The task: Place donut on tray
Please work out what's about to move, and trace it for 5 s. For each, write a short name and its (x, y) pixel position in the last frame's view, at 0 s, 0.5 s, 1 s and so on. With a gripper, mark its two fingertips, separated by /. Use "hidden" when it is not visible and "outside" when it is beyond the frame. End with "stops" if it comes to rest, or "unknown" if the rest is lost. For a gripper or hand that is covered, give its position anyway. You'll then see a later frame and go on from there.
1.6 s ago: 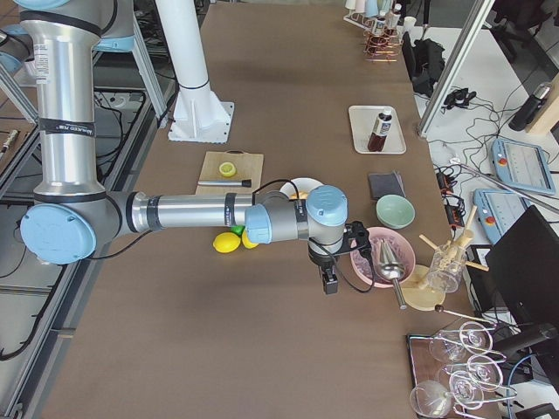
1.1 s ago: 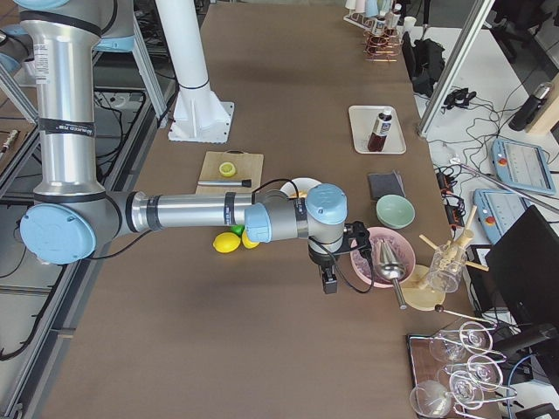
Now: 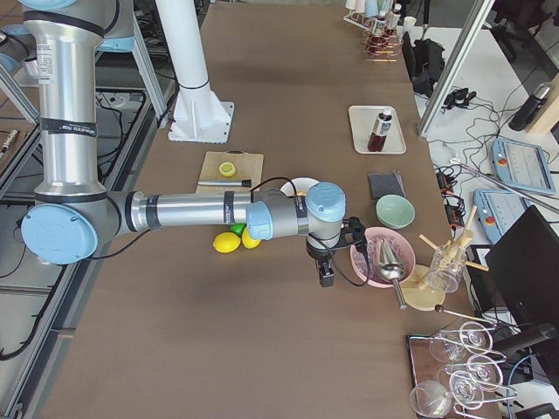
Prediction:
white plate: (305, 200) (305, 200) (305, 200) (305, 200) (305, 200) (305, 200) (306, 197) (308, 190) (305, 169) (301, 145) (297, 120)
robot's left gripper: outside outside outside outside outside outside outside outside outside/(306, 3) (312, 27)/(312, 31) (300, 62)/(302, 66)
robot's right gripper: (316, 253)/(323, 281) (318, 241)/(323, 268) (317, 228)/(319, 251) (313, 218)/(313, 236) (307, 213)/(308, 230) (308, 214)/(309, 228) (308, 220)/(308, 226) (310, 215)/(310, 215) (312, 188)/(312, 189) (307, 160)/(307, 161) (298, 136)/(298, 137)

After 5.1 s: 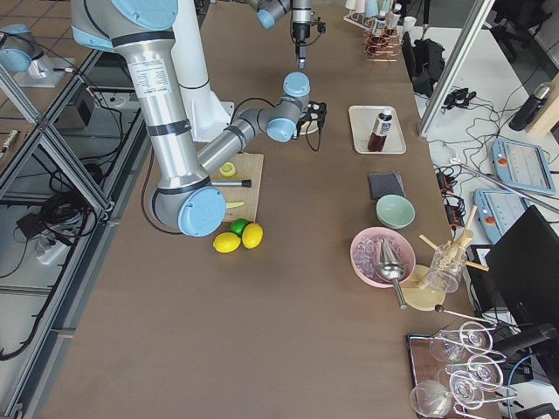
white plate: (297, 117) (296, 104) (295, 95) (295, 93) (304, 94) (322, 97) (339, 100) (357, 106) (376, 114) (375, 117) (375, 119)
golden donut: hidden hidden (294, 99) (294, 97) (304, 98) (322, 102) (340, 107) (359, 113) (379, 120) stops
robot's left gripper: (299, 64)/(301, 68) (295, 74)/(297, 78) (291, 79)/(293, 82) (289, 82)/(290, 84) (289, 83)/(289, 84) (295, 83)/(296, 83) (323, 86)/(323, 86) (351, 97)/(352, 97) (361, 106)/(362, 106) (362, 109)/(363, 109) (360, 111)/(361, 111)
robot's right gripper: (297, 134)/(297, 135) (289, 120)/(289, 121) (287, 110)/(287, 110) (288, 107)/(287, 108) (288, 107)/(288, 107) (292, 101)/(290, 112) (301, 101)/(297, 120) (305, 115)/(301, 134) (303, 133)/(302, 152) stops

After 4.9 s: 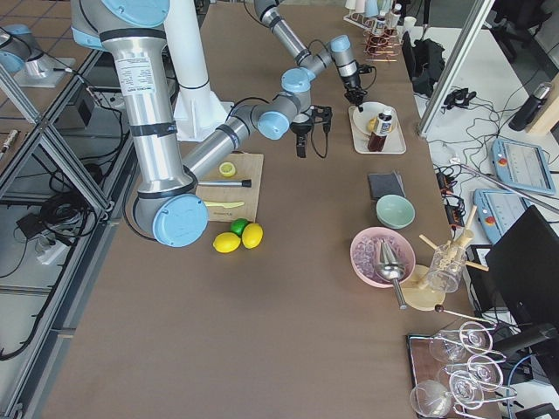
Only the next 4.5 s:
robot's left gripper: (360, 111)/(361, 111) (359, 110)/(365, 110) (354, 97)/(362, 98) (338, 56)/(341, 59) (322, 13)/(319, 18) outside outside stops
robot's right gripper: (305, 137)/(303, 156) (304, 138)/(303, 157) (307, 148)/(306, 168) (313, 183)/(317, 205) (317, 228)/(325, 253) (316, 243)/(325, 269) stops

